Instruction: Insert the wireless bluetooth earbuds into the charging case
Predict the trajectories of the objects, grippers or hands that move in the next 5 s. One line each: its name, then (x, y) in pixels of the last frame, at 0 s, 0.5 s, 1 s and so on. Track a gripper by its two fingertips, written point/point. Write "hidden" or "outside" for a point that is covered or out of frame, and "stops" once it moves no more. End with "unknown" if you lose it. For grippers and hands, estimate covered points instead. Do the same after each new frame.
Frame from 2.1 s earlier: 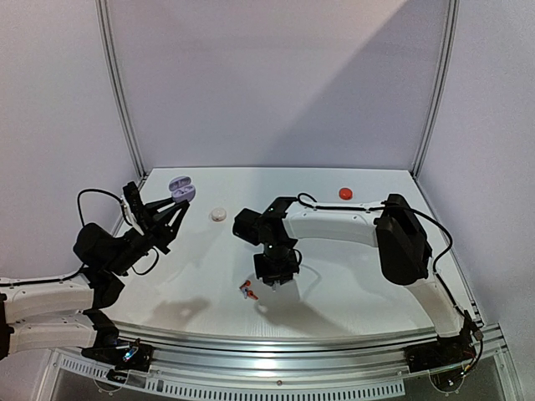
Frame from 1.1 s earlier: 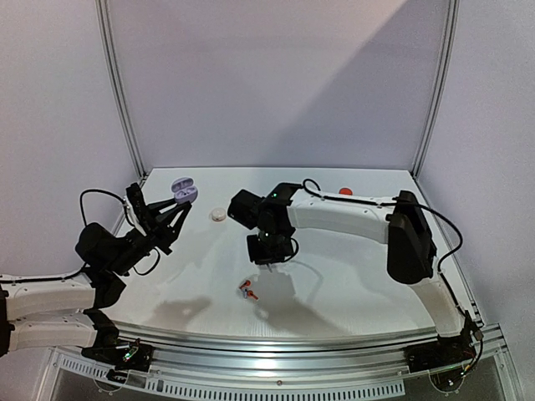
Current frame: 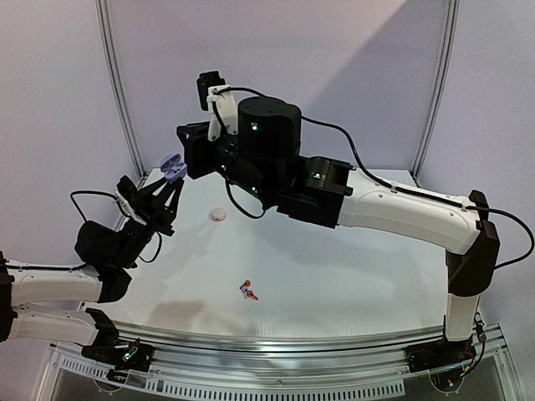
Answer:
robot's right gripper: (180, 131)/(186, 129) (172, 142)/(178, 140) (171, 153)/(177, 151) (173, 157)/(178, 155) (174, 157)/(180, 155) (175, 160)/(181, 158) (172, 163)/(184, 159) (171, 162)/(192, 155) (174, 147)/(195, 141) (200, 141)/(220, 139) (227, 220)/(244, 219)

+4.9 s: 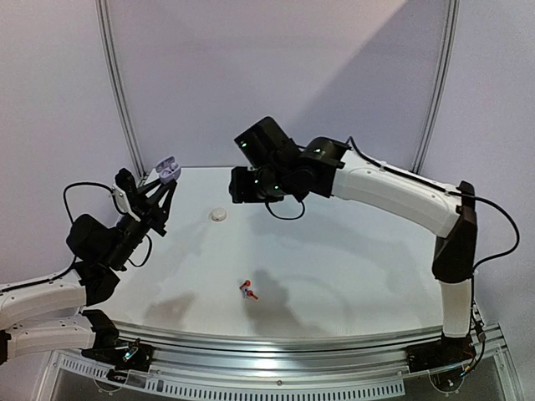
purple charging case: (168, 170) (164, 177) (164, 185) (165, 185) (164, 185) (164, 185) (170, 190) (177, 199) (181, 205) stops
purple earbud: (174, 168) (170, 175) (170, 182) (170, 183) (170, 182) (170, 182) (173, 185) hidden hidden (189, 204) (189, 205)
purple earbud: (244, 292) (244, 292) (244, 292) (244, 292) (243, 292) (239, 286) (211, 232) (175, 205) (165, 197) (173, 202) (175, 204)
robot's left gripper: (168, 177)/(174, 181) (163, 185)/(169, 189) (164, 193)/(169, 197) (164, 193)/(169, 197) (163, 193)/(168, 197) (163, 193)/(168, 197) (172, 192)/(176, 197) (183, 203)/(183, 211) (184, 207)/(183, 216) stops
robot's right gripper: (230, 191)/(248, 191) (237, 263)/(254, 260) (237, 283)/(250, 280) (241, 288)/(248, 286) (242, 289)/(246, 288) (237, 284)/(241, 283) (208, 166)/(212, 164) (157, 159)/(160, 155) (156, 192)/(158, 186) (167, 190)/(169, 184) (167, 191)/(169, 185)

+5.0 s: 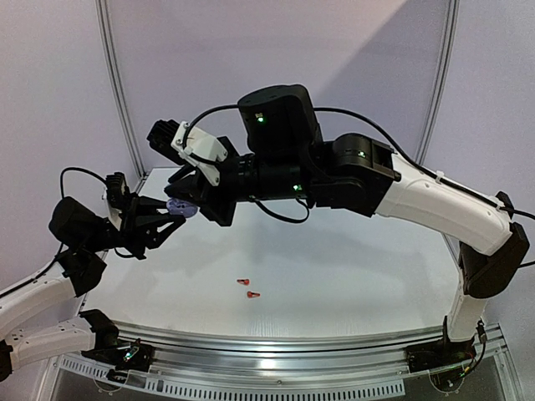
purple charging case: (182, 206) (182, 205) (184, 205) (186, 206) (191, 216) (192, 222) (192, 224) (192, 228) (192, 229) (194, 226) (206, 223)
robot's left gripper: (184, 207)/(183, 216) (183, 207)/(183, 215) (183, 205)/(183, 214) (189, 205)/(190, 213) (187, 211)/(190, 218) (185, 220)/(186, 225) (185, 219)/(187, 224) (184, 221)/(185, 226) (184, 223)/(186, 229) (184, 219)/(186, 225) (198, 223)/(199, 230)
robot's right gripper: (167, 191)/(169, 185) (168, 201)/(170, 195) (167, 208)/(173, 190) (153, 186)/(162, 165) (177, 160)/(193, 144) (176, 223)/(189, 210) (190, 231)/(195, 226) (195, 231)/(202, 225) (182, 209)/(188, 203) (197, 230)/(202, 226) (242, 194)/(250, 190)

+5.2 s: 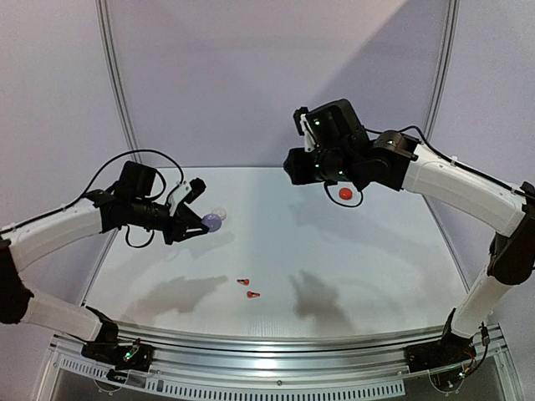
purple charging case: (211, 222) (202, 232) (201, 242) stops
red charging case: (345, 194) (345, 194) (345, 194) (345, 194) (345, 194) (345, 194) (346, 194) (298, 156) (241, 130) hidden hidden
robot's left gripper: (205, 225)/(207, 230) (196, 236)/(199, 233) (196, 252)/(203, 240) (179, 252)/(198, 231) (170, 239)/(191, 222) (170, 233)/(191, 216) (171, 218)/(191, 203) (173, 147)/(186, 142) (202, 118)/(203, 123) (215, 133)/(213, 141) (218, 141)/(217, 143)
robot's right gripper: (283, 168)/(293, 167) (324, 176)/(342, 177) (328, 186)/(349, 186) (334, 182)/(362, 183) (337, 197)/(362, 196) (336, 192)/(354, 192) (339, 192)/(351, 192) (298, 122)/(314, 115) (223, 140)/(241, 120) (209, 143)/(227, 121) (204, 154)/(220, 130)

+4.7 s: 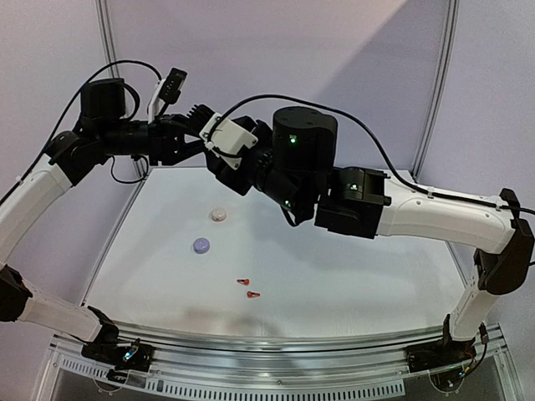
red charging case: hidden hidden (210, 165) (209, 180) (208, 184) (206, 184) (207, 153) (208, 123) (206, 111) stops
robot's left gripper: (217, 136)/(215, 141) (217, 143)/(217, 146) (209, 157)/(209, 164) (208, 176)/(206, 184) (208, 179)/(206, 187) (208, 181)/(206, 190) (194, 160)/(196, 205) (200, 136)/(197, 155) (205, 125)/(199, 142) (203, 120)/(201, 128) (203, 120)/(202, 126)
robot's right gripper: (205, 148)/(222, 126) (205, 156)/(220, 132) (220, 167)/(240, 134) (212, 193)/(220, 173) (211, 196)/(215, 184) (212, 195)/(214, 187) (214, 177)/(217, 170) (214, 125)/(216, 119) (210, 124)/(213, 118) stops

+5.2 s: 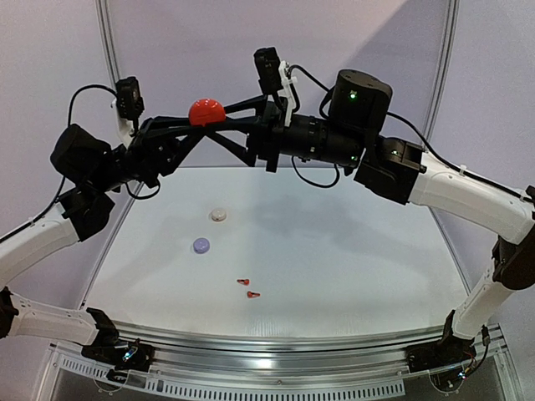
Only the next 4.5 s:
red charging case: (206, 114) (208, 148) (212, 158) (215, 167) (217, 172) (216, 175) (216, 176) (218, 178) (214, 177) (193, 170)
robot's left gripper: (203, 122)/(202, 128) (203, 149)/(204, 159) (206, 159)/(207, 169) (209, 164)/(210, 174) (210, 172)/(210, 183) (209, 174)/(209, 185) (208, 175)/(208, 186) (208, 179)/(208, 189) (210, 186)/(211, 194) (187, 175)/(190, 180)
robot's right gripper: (207, 129)/(215, 115) (211, 168)/(225, 143) (207, 180)/(220, 144) (205, 174)/(220, 136) (209, 177)/(224, 143) (209, 180)/(224, 149) (210, 177)/(225, 149) (212, 166)/(230, 140) (208, 145)/(225, 120) (256, 132)/(276, 129)

